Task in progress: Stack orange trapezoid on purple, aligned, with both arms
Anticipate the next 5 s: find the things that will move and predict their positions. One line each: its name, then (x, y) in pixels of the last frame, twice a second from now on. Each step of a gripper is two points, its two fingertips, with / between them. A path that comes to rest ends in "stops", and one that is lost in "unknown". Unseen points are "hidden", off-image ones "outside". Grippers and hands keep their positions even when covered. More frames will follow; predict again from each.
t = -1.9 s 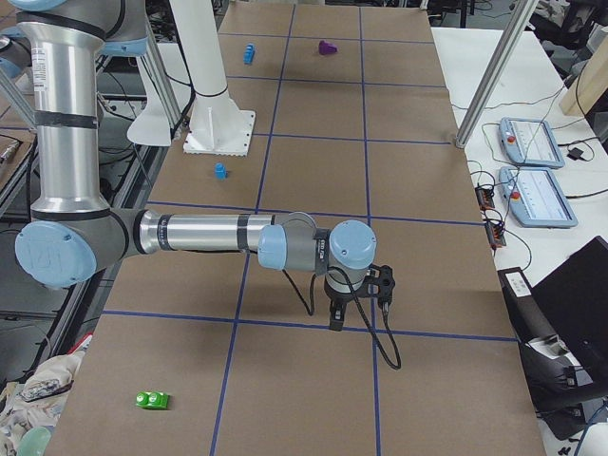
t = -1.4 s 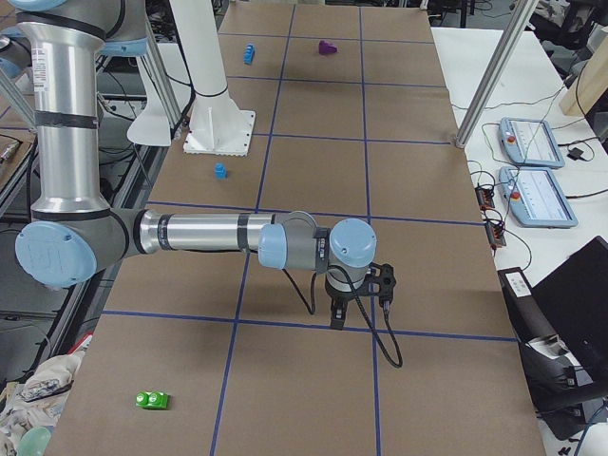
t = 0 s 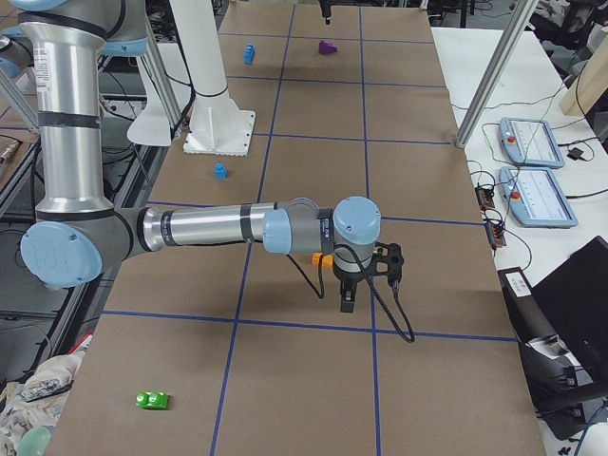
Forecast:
purple trapezoid block: (327, 48) (327, 48) (327, 48) (328, 48) (331, 48) (339, 54) (350, 75) (353, 109) (352, 127) (349, 134) (349, 135)
robot's left gripper: (325, 18)/(328, 24) (322, 30)/(325, 38) (325, 38)/(327, 47) (325, 43)/(327, 51) (326, 48)/(326, 51) (340, 50)/(340, 53) (348, 73)/(346, 77) (352, 107)/(350, 112) (351, 126)/(348, 131) (348, 130)/(345, 135) (348, 135)/(345, 140)
robot's right gripper: (348, 272)/(346, 305) (348, 270)/(346, 304) (348, 269)/(346, 302) (349, 267)/(347, 301) (350, 266)/(348, 300) (350, 263)/(349, 296) stops

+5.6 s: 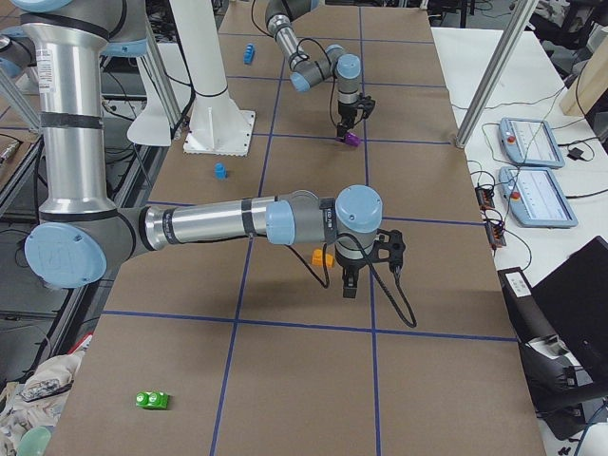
orange trapezoid block: (322, 258) (322, 258) (322, 258) (322, 258) (322, 258) (322, 258) (322, 258) (322, 258) (329, 239) (339, 209) (350, 178)
robot's left gripper: (351, 131)/(344, 141) (365, 113)/(358, 126) (371, 82)/(365, 95) (368, 54)/(361, 67) (368, 49)/(360, 62) (367, 48)/(359, 61) (366, 48)/(359, 61) (366, 48)/(359, 61) (366, 48)/(358, 61) (365, 47)/(357, 60) (365, 37)/(357, 49)
robot's right gripper: (350, 257)/(349, 291) (348, 243)/(347, 274) (333, 236)/(332, 263) (327, 236)/(327, 261) (323, 243)/(323, 267) (318, 247)/(318, 270) (320, 245)/(320, 265) (320, 247)/(320, 266) (320, 254)/(320, 265) (330, 234)/(329, 242) (347, 180)/(346, 187)

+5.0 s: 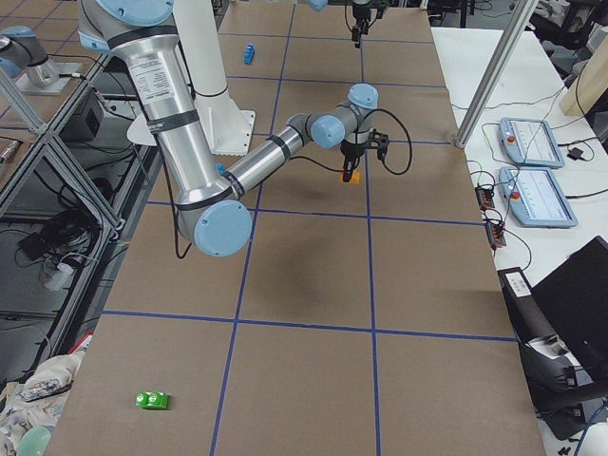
orange trapezoid block: (351, 176) (350, 154) (348, 133) (348, 118) (347, 123) (346, 124) (345, 125) stops
robot's left gripper: (365, 36)/(358, 48) (364, 20)/(357, 32) stops
robot's right gripper: (347, 175)/(346, 183) (344, 134)/(342, 140) (344, 118)/(341, 123) (347, 119)/(343, 123) (346, 122)/(343, 126) (344, 124)/(341, 128) (344, 125)/(341, 129) (344, 127)/(340, 131) stops

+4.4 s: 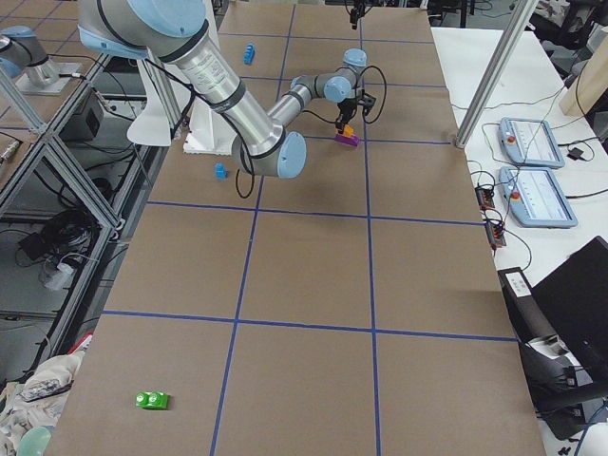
robot's left gripper: (361, 17)/(354, 29) (361, 17)/(354, 29) (361, 17)/(354, 29) (362, 16)/(355, 28) (364, 3)/(357, 14) outside/(353, 0) outside outside outside outside outside
robot's right gripper: (343, 129)/(340, 134) (343, 130)/(340, 134) (346, 127)/(341, 134) (361, 112)/(352, 126) (380, 126)/(373, 145) (382, 206)/(383, 232) (349, 271)/(354, 301) (346, 285)/(346, 319) (343, 285)/(341, 320) (338, 289)/(335, 324) (336, 292)/(333, 326)

